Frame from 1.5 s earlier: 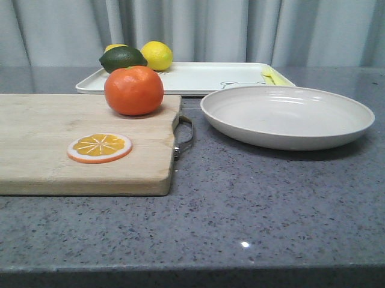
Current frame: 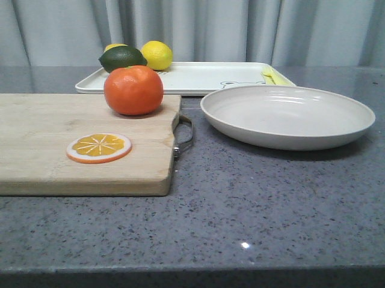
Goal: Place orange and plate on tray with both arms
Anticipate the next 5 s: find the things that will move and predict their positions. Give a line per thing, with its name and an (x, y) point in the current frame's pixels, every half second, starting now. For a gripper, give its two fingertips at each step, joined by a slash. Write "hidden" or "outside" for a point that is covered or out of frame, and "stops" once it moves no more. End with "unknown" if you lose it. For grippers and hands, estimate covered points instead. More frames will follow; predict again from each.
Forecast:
whole orange: (134, 91) (134, 91) (134, 91) (134, 91) (134, 91) (134, 91) (134, 91) (134, 91) (147, 75) (172, 51) (201, 38)
robot's left gripper: outside outside outside outside outside outside (116, 16)/(149, 16) (127, 60)/(159, 63) (131, 79)/(160, 82) (134, 77)/(161, 79) (215, 5)/(247, 3)

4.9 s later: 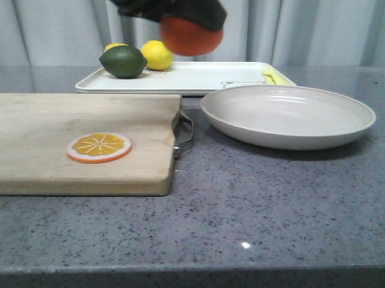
whole orange: (191, 31) (238, 63) (286, 95) (304, 107) (304, 107) (304, 107) (304, 107) (304, 107) (304, 107) (302, 107) hidden
round white plate: (288, 117) (288, 117) (288, 117) (288, 117) (288, 117) (288, 117) (288, 117) (288, 117) (288, 117) (286, 117) (269, 65)
robot's left gripper: (195, 18)/(224, 16) (280, 55)/(315, 59) (288, 83)/(323, 90) (292, 69)/(340, 77) outside outside outside stops
robot's right gripper: outside outside outside outside outside outside outside (363, 41)/outside (347, 76)/(384, 86) (358, 81)/(372, 85) (355, 67)/(358, 69)

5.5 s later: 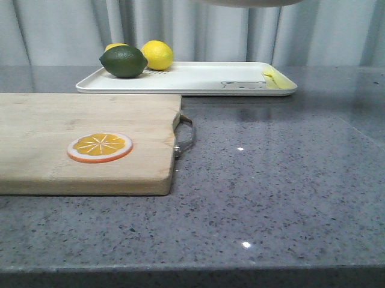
round white plate: (248, 0) (221, 39) (200, 70) (200, 73) stops
robot's right gripper: outside (262, 10)/(264, 11) (252, 47)/(254, 48) (251, 46)/(253, 47) (246, 42)/(259, 50) outside outside outside stops

